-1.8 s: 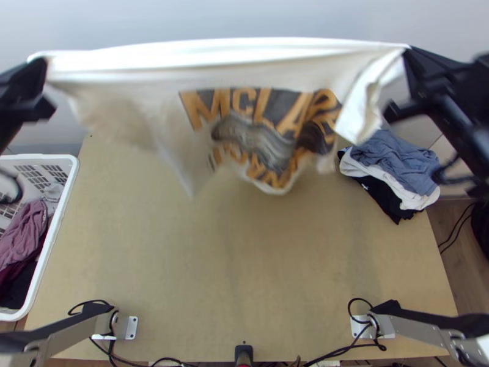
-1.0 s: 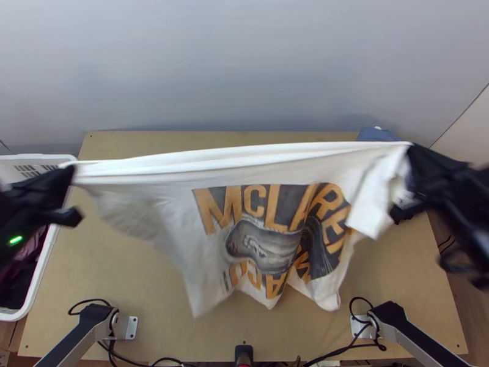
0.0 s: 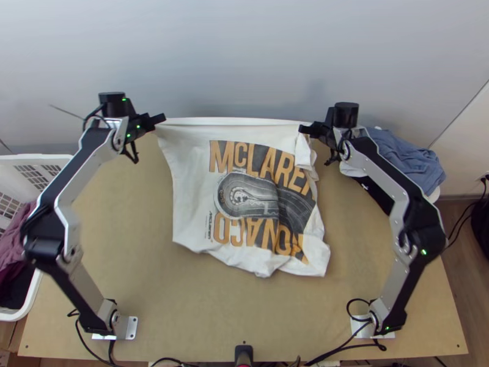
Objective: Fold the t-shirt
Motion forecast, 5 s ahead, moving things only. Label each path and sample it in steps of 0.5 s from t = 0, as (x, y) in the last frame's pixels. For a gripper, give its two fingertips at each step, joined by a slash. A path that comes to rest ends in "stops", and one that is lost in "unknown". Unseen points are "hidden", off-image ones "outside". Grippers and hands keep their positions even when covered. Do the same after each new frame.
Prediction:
white printed t-shirt: (244, 191) (244, 199) (244, 207) (244, 207) (244, 207) (247, 206) (247, 206) (246, 207) (244, 207) (242, 208) (229, 213)
robot's left gripper: (142, 118)/(142, 117) (144, 138)/(165, 129) (138, 190)/(161, 186) (156, 237)/(178, 236) (184, 224)/(185, 224) (220, 216)/(238, 220) (197, 208)/(222, 212) (179, 223)/(202, 226) (196, 225)/(196, 226) (169, 228)/(169, 228) (118, 262)/(118, 262)
robot's right gripper: (320, 123)/(321, 123) (305, 124)/(327, 131) (318, 139)/(342, 149) (323, 173)/(348, 182) (322, 187)/(347, 195) (317, 196)/(342, 203) (310, 204)/(334, 211) (308, 207)/(332, 213) (312, 204)/(337, 211) (312, 204)/(337, 210) (308, 208)/(333, 213)

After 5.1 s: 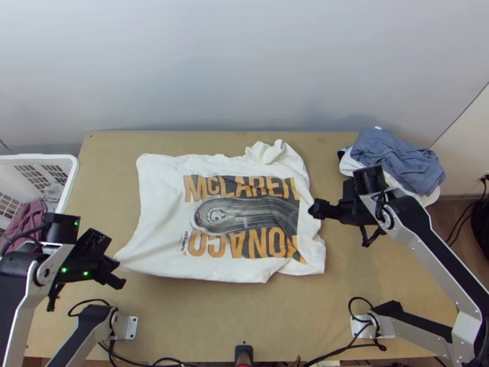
white printed t-shirt: (226, 214) (225, 217) (225, 217) (222, 215) (215, 210) (213, 209) (213, 209) (213, 209) (215, 212) (227, 222) (228, 226)
robot's left gripper: (118, 263)/(118, 263) (118, 241)/(143, 241) (126, 218)/(150, 214) (133, 210)/(157, 205) (141, 208)/(165, 203) (143, 207)/(167, 202) (145, 206)/(168, 202) (144, 206)/(167, 201) (142, 207)/(166, 202) (143, 212)/(167, 207) (136, 198)/(160, 192)
robot's right gripper: (307, 210)/(332, 215) (307, 236)/(334, 236) (309, 275)/(334, 272) (301, 247)/(303, 247) (270, 192)/(271, 192) (264, 182)/(286, 184) (276, 220)/(298, 221) (279, 229)/(283, 229) (291, 241)/(291, 241) (305, 302)/(305, 302) (299, 313)/(319, 302)

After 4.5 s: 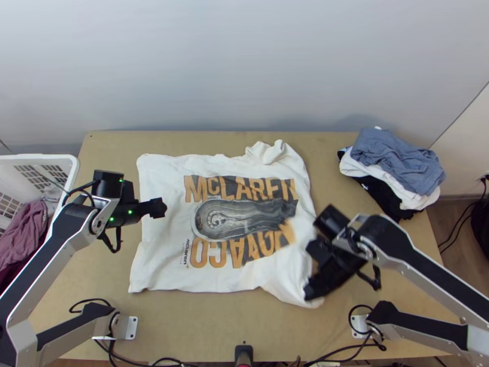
white printed t-shirt: (227, 222) (228, 226) (229, 230) (231, 233) (230, 233) (230, 232) (227, 226) (223, 217) (221, 217) (222, 231) (223, 236)
robot's left gripper: (143, 212)/(167, 207) (136, 198)/(160, 192) (133, 164)/(156, 157) (139, 163)/(159, 157) (151, 159)/(151, 159) (150, 153)/(150, 153) (141, 136)/(141, 136) (136, 129)/(136, 129) (133, 147)/(133, 147) (128, 179)/(128, 179) (130, 204)/(130, 204)
robot's right gripper: (305, 302)/(305, 302) (299, 313)/(319, 302) (285, 217)/(307, 216) (279, 150)/(302, 150) (266, 147)/(288, 148) (278, 144)/(278, 144) (295, 118)/(295, 118) (302, 105)/(302, 105) (298, 138)/(299, 138) (304, 179)/(304, 179) (304, 213)/(304, 213)

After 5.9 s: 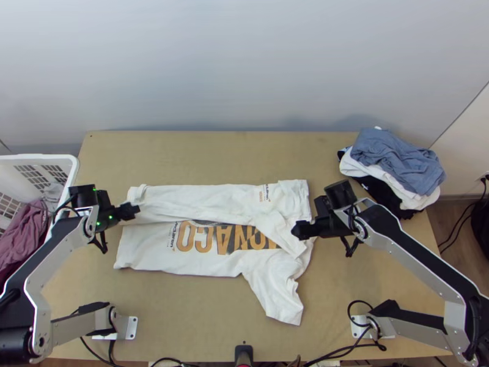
white printed t-shirt: (223, 236) (223, 236) (223, 236) (223, 236) (223, 236) (225, 233) (225, 224) (225, 214) (226, 204) (224, 199) (224, 199)
robot's left gripper: (120, 213)/(134, 209) (114, 233)/(136, 231) (112, 259)/(134, 260) (123, 260)/(129, 261) (127, 255)/(127, 255) (122, 244)/(123, 244) (121, 232)/(121, 232) (121, 216)/(121, 216) (125, 196)/(126, 196) (129, 182)/(142, 179) (122, 185)/(144, 181)
robot's right gripper: (290, 231)/(308, 229) (297, 232)/(322, 230) (300, 265)/(325, 260) (295, 302)/(318, 292) (288, 316)/(307, 304) (286, 295)/(287, 294) (286, 255)/(286, 255) (292, 204)/(292, 204) (299, 170)/(299, 170) (300, 175)/(300, 175) (287, 159)/(306, 167)

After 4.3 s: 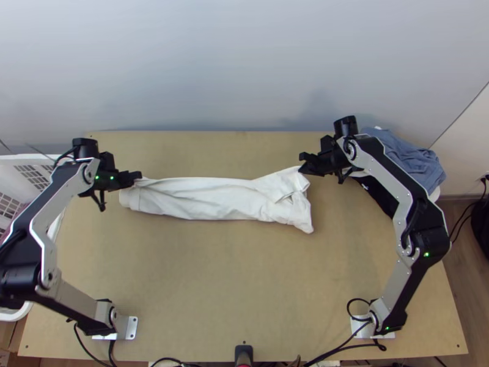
white printed t-shirt: (224, 199) (224, 199) (225, 200) (226, 200) (227, 200) (227, 200) (219, 196) (204, 193) (212, 193) (235, 196) (243, 198)
robot's left gripper: (130, 182)/(132, 182) (129, 185)/(150, 181) (117, 192)/(139, 189) (128, 200)/(150, 199) (142, 204)/(146, 204) (142, 199)/(145, 199) (135, 185)/(137, 185) (114, 184)/(117, 183) (152, 174)/(154, 174) (217, 191)/(220, 192) (247, 194)/(250, 195)
robot's right gripper: (300, 170)/(300, 171) (291, 169)/(306, 176) (273, 151)/(293, 157) (244, 170)/(265, 171) (229, 190)/(250, 188) (225, 205)/(246, 201) (233, 195)/(253, 192) (259, 162)/(280, 163) (280, 170)/(300, 173) (285, 178)/(305, 183) (289, 182)/(309, 187)

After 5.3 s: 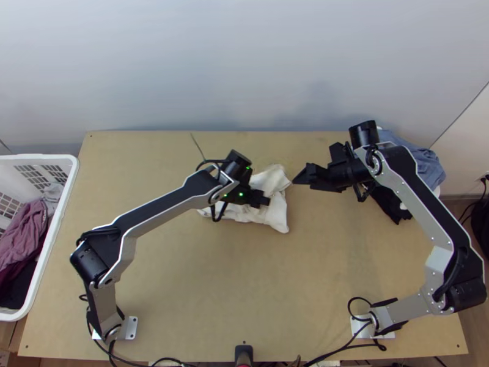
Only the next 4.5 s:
white printed t-shirt: (248, 199) (248, 199) (248, 200) (248, 200) (248, 200) (248, 200) (249, 199) (250, 197) (264, 180) (315, 145)
robot's left gripper: (254, 198)/(267, 201) (233, 171)/(258, 175) (180, 167)/(204, 165) (171, 179)/(195, 176) (164, 188)/(188, 185) (158, 195)/(182, 190) (155, 197)/(179, 193) stops
robot's right gripper: (291, 180)/(311, 186) (280, 171)/(303, 165) (231, 197)/(253, 184) (263, 225)/(284, 215) (252, 225)/(265, 198) (243, 229)/(249, 202) (241, 224)/(245, 200) (246, 206)/(247, 202) (250, 178)/(252, 175) (317, 131)/(321, 128)

